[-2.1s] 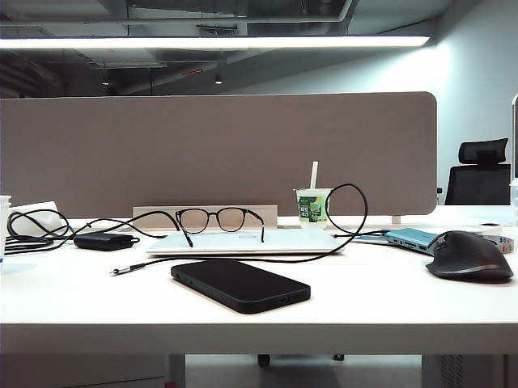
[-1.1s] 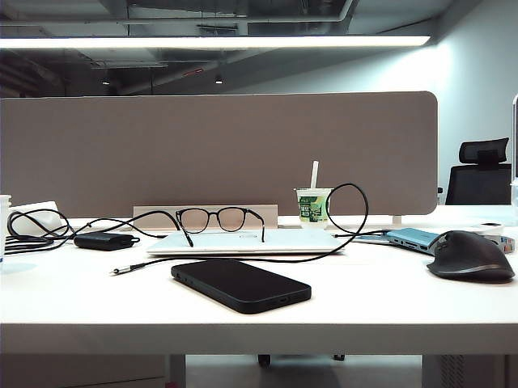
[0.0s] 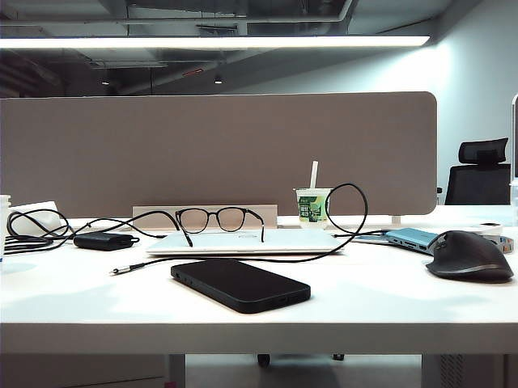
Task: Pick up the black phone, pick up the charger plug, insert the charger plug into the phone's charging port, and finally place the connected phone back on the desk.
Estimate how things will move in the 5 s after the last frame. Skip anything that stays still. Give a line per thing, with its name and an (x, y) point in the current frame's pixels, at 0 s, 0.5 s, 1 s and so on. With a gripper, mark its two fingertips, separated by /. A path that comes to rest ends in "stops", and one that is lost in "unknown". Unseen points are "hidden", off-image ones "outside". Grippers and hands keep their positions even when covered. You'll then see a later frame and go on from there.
robot's left gripper: outside (116, 50)/(118, 47) (155, 124)/(160, 117) (139, 212)/(190, 150) (166, 243)/(219, 179) (174, 259)/(230, 198) (189, 288)/(242, 222) (204, 295)/(253, 226) (223, 295)/(267, 223) stops
robot's right gripper: outside (353, 39)/(354, 40) (320, 117)/(321, 117) (289, 179)/(290, 179) (282, 227)/(283, 227) (281, 245)/(282, 244) (281, 252)/(282, 252) (270, 277)/(271, 277) (256, 273)/(257, 273) (266, 271)/(268, 271) (257, 282)/(258, 282)

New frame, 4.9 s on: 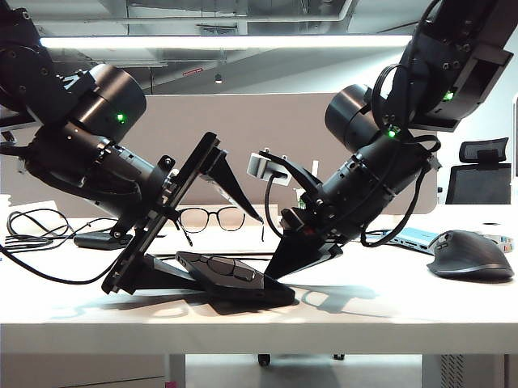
black phone: (235, 280) (215, 279) (214, 279) (214, 280) (222, 273) (228, 239) (236, 175) (239, 118) (241, 61) (250, 36) (257, 24)
robot's left gripper: (222, 294)/(265, 223) (223, 293)/(259, 236) (224, 293)/(261, 233) (221, 295)/(262, 227) (226, 276)/(239, 256) (232, 267)/(236, 262) (250, 144)/(252, 140) (249, 80)/(251, 77) (253, 39)/(255, 37) outside outside
robot's right gripper: (260, 281)/(261, 281) (248, 285)/(249, 285) (249, 284)/(250, 284) (249, 284)/(250, 284) (249, 284)/(250, 284) (254, 231)/(255, 231) (295, 123)/(297, 123) outside outside outside outside

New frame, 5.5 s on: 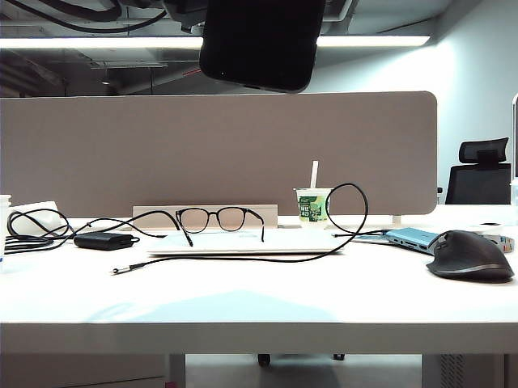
black phone: (264, 12) hidden hidden hidden hidden hidden hidden hidden hidden (291, 58) (294, 87)
robot's left gripper: outside outside outside outside outside outside outside outside outside (266, 38)/(268, 36) (272, 66)/(274, 64)
robot's right gripper: outside outside outside outside outside outside outside outside outside outside (332, 58)/(328, 74)

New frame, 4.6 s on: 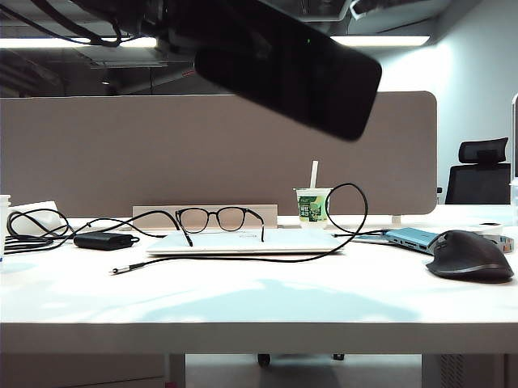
black phone: (290, 65) (294, 87) (293, 87) (295, 84) (299, 77) (324, 16) hidden hidden hidden hidden hidden
robot's left gripper: (267, 47)/(269, 45) (271, 67)/(273, 65) (272, 65)/(273, 64) (273, 63)/(274, 61) (273, 47)/(286, 33) outside outside outside outside stops
robot's right gripper: outside/(354, 13) (335, 71)/(329, 86) (332, 107)/(326, 117) (321, 112)/(319, 115) (322, 109)/(321, 111) outside outside outside outside outside outside

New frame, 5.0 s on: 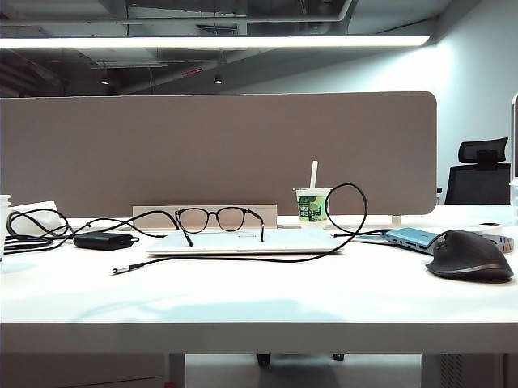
black phone: hidden hidden (180, 24) (180, 22) (179, 21) (178, 20) (178, 20) (178, 20) (176, 19) (174, 17) (164, 4)
charger plug with black cable: (125, 269) (125, 269) (125, 269) (125, 269) (125, 269) (125, 269) (161, 266) (205, 264) (213, 264) stops
robot's right gripper: outside outside (348, 21)/(378, 38) (331, 160)/(368, 178) (331, 202)/(373, 223) (336, 236)/(364, 249) (359, 212)/(364, 213) (374, 180)/(376, 180) (369, 188)/(391, 182) (351, 83)/(382, 104) (251, 118)/(272, 156)

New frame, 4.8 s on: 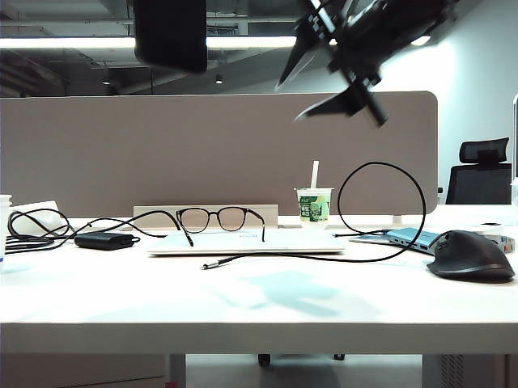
black phone: (170, 6) (156, 1) (150, 0) (145, 0) (142, 0) stops
charger plug with black cable: (214, 264) (214, 264) (214, 264) (214, 264) (214, 264) (229, 257) (256, 254) (257, 268) (257, 268) (258, 267) (276, 257)
robot's right gripper: (277, 92)/(295, 121) (226, 131)/(248, 166) (207, 191)/(235, 220) (199, 220)/(230, 243) (198, 249)/(230, 271) (217, 267)/(220, 268) (291, 251)/(294, 251) (271, 254)/(294, 255) (235, 262)/(273, 273) (253, 276)/(257, 277) (290, 275)/(294, 275)

